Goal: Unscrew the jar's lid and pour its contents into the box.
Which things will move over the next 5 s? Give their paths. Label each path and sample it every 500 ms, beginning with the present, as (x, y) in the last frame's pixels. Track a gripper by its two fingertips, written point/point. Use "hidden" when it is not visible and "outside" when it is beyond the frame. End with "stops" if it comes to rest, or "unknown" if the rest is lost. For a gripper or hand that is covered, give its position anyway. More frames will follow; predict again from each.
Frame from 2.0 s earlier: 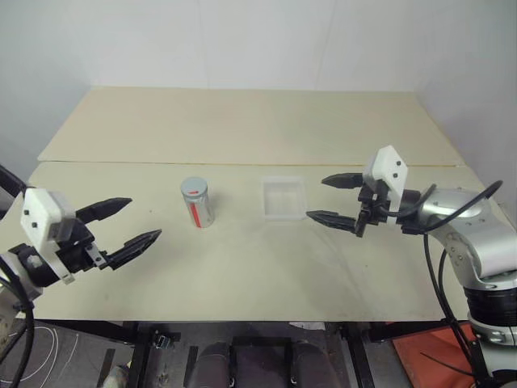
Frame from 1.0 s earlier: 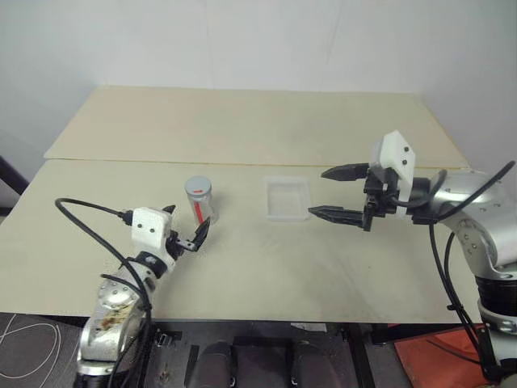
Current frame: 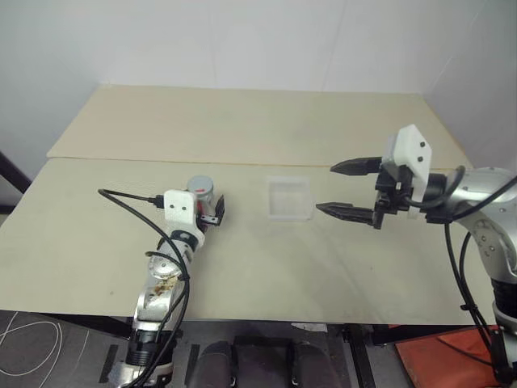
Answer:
silver jar with red stripe: (201, 205) (207, 201) (210, 188) (222, 182) (222, 188) (216, 200) (217, 213) (221, 206) (225, 199) (226, 195) (225, 191)
grey lid with red mark: (197, 188) (204, 184) (207, 166) (218, 158) (217, 164) (213, 175) (214, 187) (218, 180) (221, 173) (222, 169) (220, 166)
left gripper: (191, 190)/(223, 195) (198, 183)/(220, 188) (209, 166)/(227, 181) (229, 162)/(238, 184) (229, 168)/(238, 190) (226, 180)/(234, 205) (228, 192)/(235, 219) (232, 186)/(239, 212) (237, 179)/(242, 204) (237, 175)/(243, 200) (235, 171)/(240, 196)
right gripper: (330, 170)/(316, 205) (320, 168)/(306, 206) (265, 148)/(252, 189) (229, 136)/(214, 175) (219, 143)/(207, 178) (206, 156)/(208, 192) (195, 161)/(212, 206) (200, 155)/(202, 197) (204, 149)/(191, 189) (208, 145)/(189, 183) (213, 141)/(194, 181)

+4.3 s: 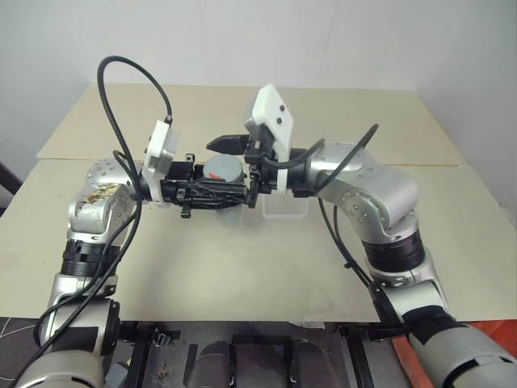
silver jar with red stripe: (227, 196) (225, 193) (224, 189) (222, 187) (220, 186) (218, 185) (218, 185) (221, 186) (223, 186) (221, 186) (219, 185)
grey lid with red mark: (223, 171) (221, 167) (218, 164) (217, 162) (215, 161) (213, 160) (213, 160) (216, 160) (218, 160) (216, 159) (214, 159)
left gripper: (238, 176)/(244, 201) (236, 173)/(241, 198) (233, 169)/(239, 194) (231, 167)/(237, 192) stops
right gripper: (206, 146)/(187, 184) (211, 143)/(192, 182) (216, 139)/(198, 179) (215, 135)/(195, 175) (226, 137)/(206, 174) (237, 138)/(218, 174) (243, 141)/(226, 179) (219, 138)/(202, 180) (210, 135)/(192, 175) (221, 134)/(204, 172) (233, 134)/(217, 172)

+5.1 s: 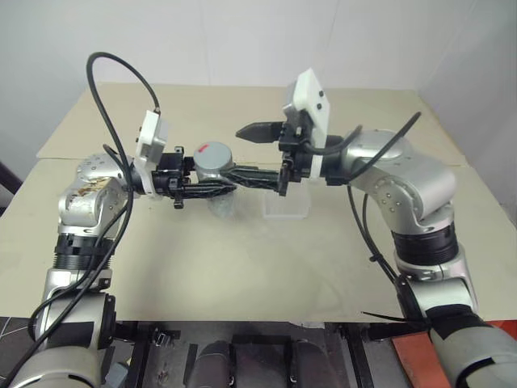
silver jar with red stripe: (218, 184) (220, 185) (221, 185) (222, 185) (222, 189) (213, 186) (211, 177) (220, 168) (258, 140) (284, 144) (275, 127)
grey lid with red mark: (213, 158) (215, 159) (216, 160) (217, 160) (223, 135) (285, 149) (333, 191) (336, 211) (340, 215) stops
left gripper: (230, 163)/(237, 188) (231, 164)/(237, 188) (231, 165)/(238, 189) (232, 166)/(238, 190) (232, 170)/(239, 193) (222, 168)/(232, 189) (217, 160)/(231, 179) (225, 151)/(240, 169) (270, 140)/(279, 140) (296, 156)/(302, 151) (289, 134)/(296, 128)
right gripper: (236, 134)/(220, 172) (228, 137)/(212, 175) (220, 140)/(204, 177) (213, 142)/(196, 179) (212, 123)/(203, 144) (275, 141)/(267, 152) (327, 183)/(317, 194) (331, 202)/(321, 218) (318, 187)/(304, 208) (318, 182)/(302, 203) (319, 183)/(303, 202)

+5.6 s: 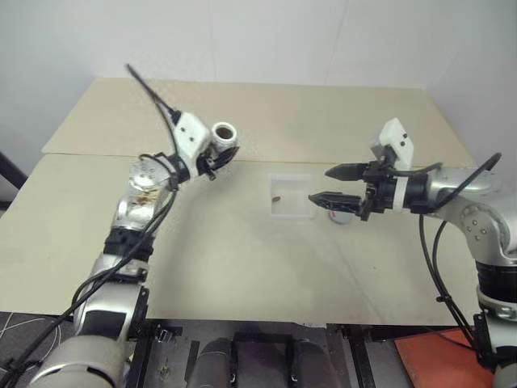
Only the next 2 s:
silver jar with red stripe: (224, 145) (225, 178) (224, 186) stops
left gripper: (218, 136)/(239, 148) (217, 162)/(239, 171) (209, 175)/(232, 189) (164, 186)/(189, 213) (118, 192)/(144, 225)
right gripper: (325, 174)/(308, 197) (331, 176)/(315, 201) (331, 183)/(314, 208) (325, 188)/(309, 214) (319, 188)/(304, 216)

